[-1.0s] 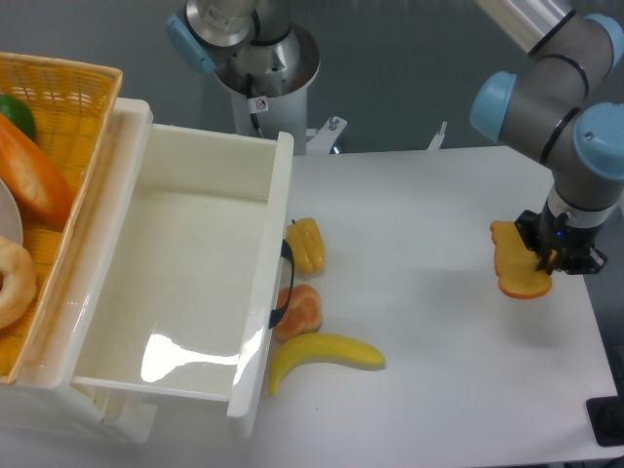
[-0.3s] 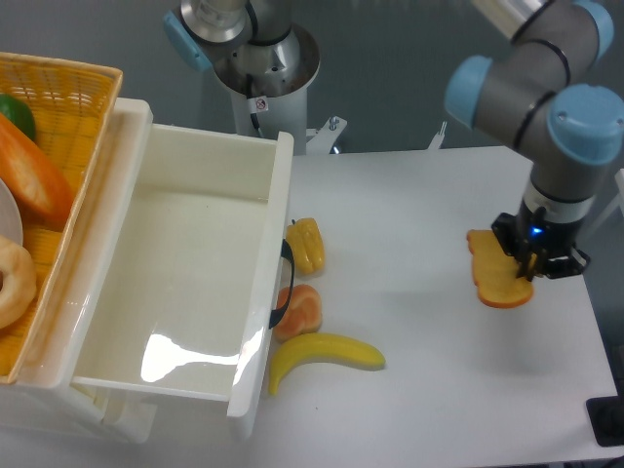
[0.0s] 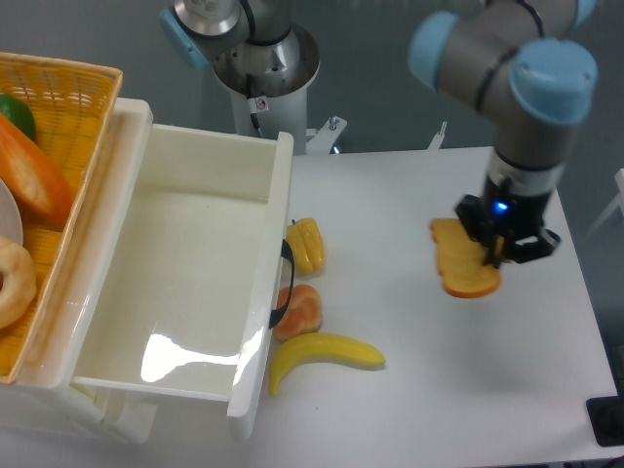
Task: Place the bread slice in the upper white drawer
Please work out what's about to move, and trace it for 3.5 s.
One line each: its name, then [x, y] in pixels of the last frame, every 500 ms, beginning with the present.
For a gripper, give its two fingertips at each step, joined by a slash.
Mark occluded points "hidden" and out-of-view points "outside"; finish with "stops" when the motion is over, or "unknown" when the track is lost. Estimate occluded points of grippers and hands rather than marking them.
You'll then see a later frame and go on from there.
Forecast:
bread slice: [470, 256] [354, 227] [247, 203] [208, 244] [229, 306] stops
gripper: [494, 264]/[494, 264] [376, 236]/[376, 236] [268, 206]/[268, 206] [227, 244]/[203, 230] [243, 247]/[187, 214] [383, 235]/[317, 218] [491, 240]/[431, 224] [500, 272]/[450, 245]

